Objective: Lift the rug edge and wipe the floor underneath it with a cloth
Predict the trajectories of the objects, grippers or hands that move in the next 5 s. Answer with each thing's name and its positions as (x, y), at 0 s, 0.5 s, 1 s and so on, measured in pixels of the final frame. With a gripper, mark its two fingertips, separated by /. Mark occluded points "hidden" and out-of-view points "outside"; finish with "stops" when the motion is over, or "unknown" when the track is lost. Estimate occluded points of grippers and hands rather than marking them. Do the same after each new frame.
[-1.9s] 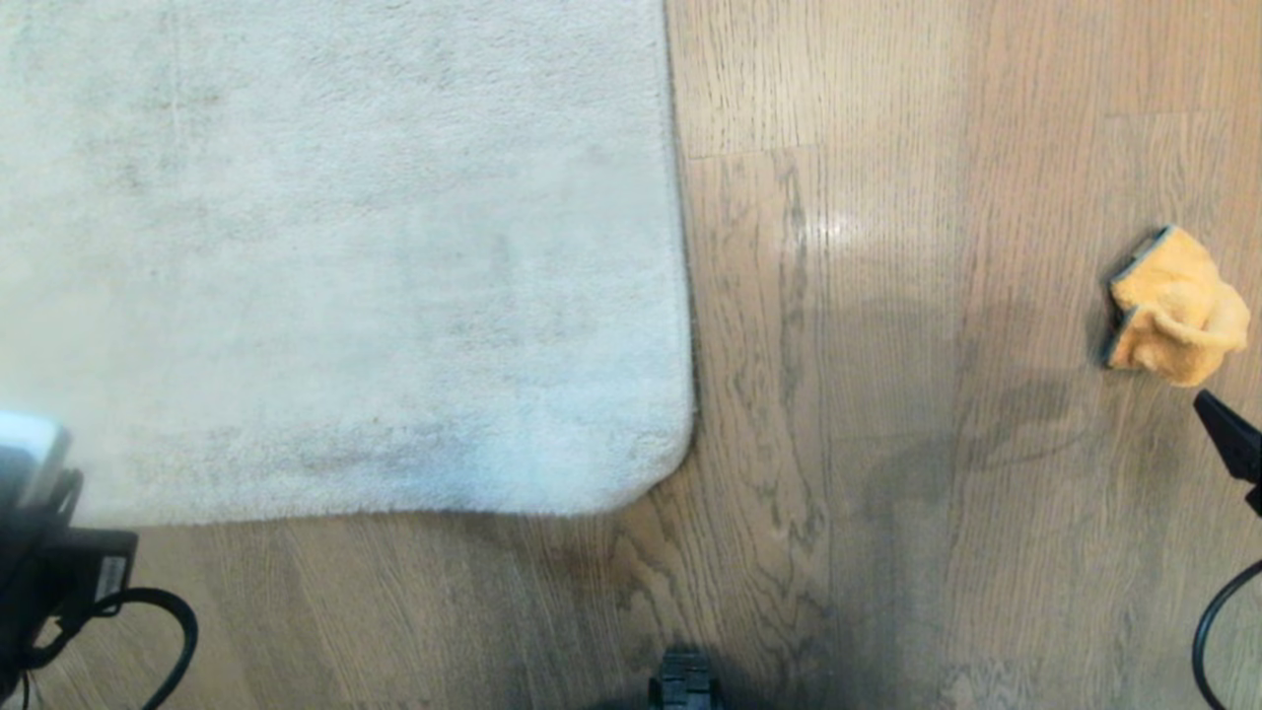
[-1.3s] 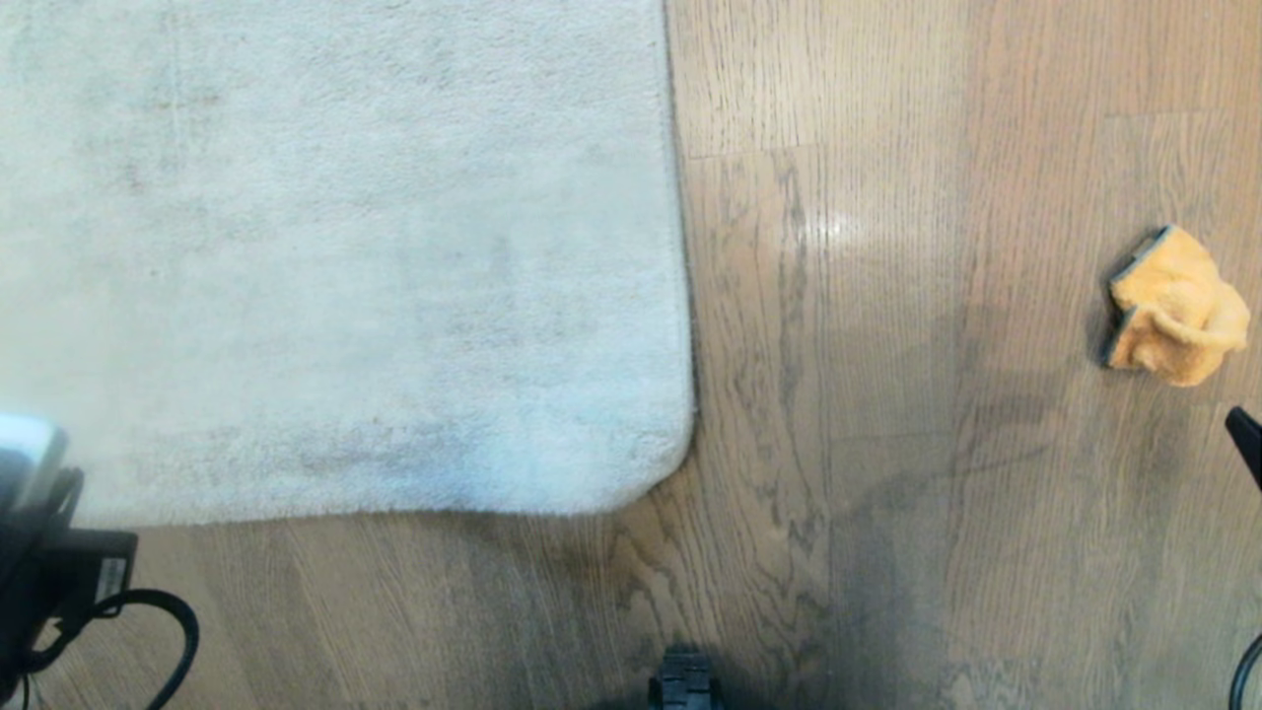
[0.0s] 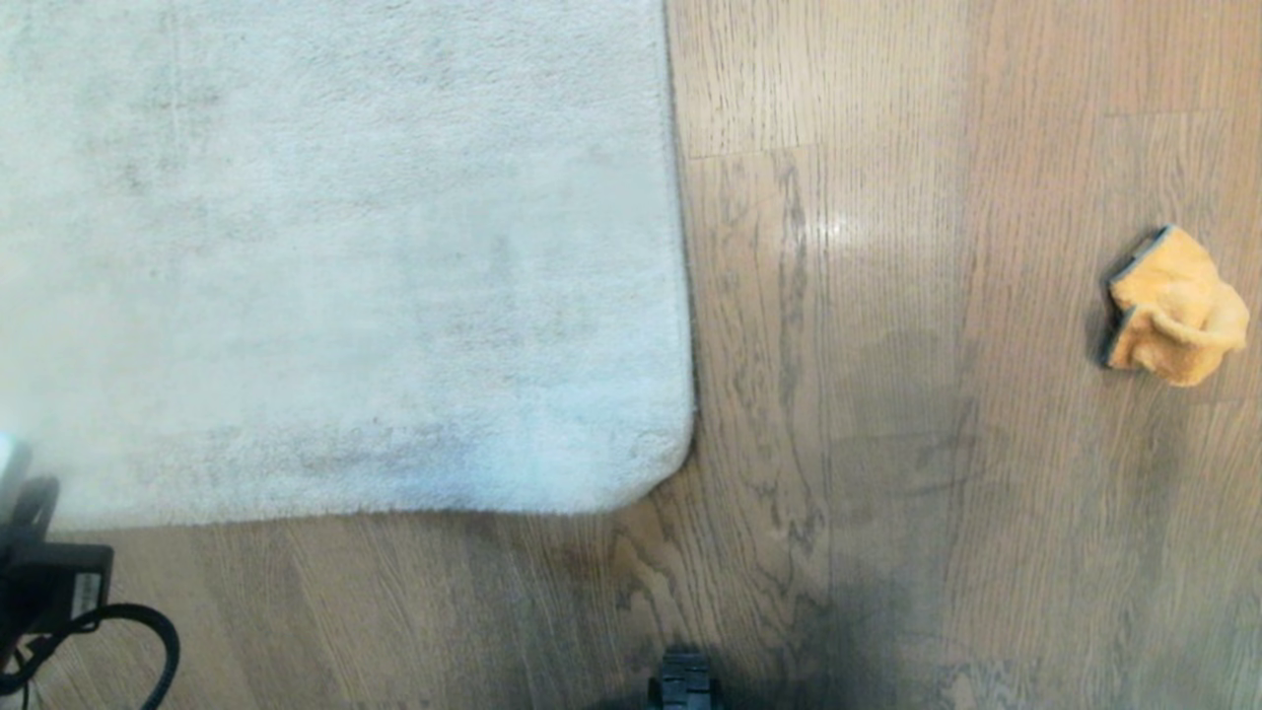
robot's left gripper: (55, 488)/(60, 488) (56, 488)/(61, 488) (49, 495)/(55, 496) (52, 501)/(57, 501) (58, 517)/(63, 518) (34, 557)/(39, 557) (7, 624)/(12, 625) outside outside outside outside

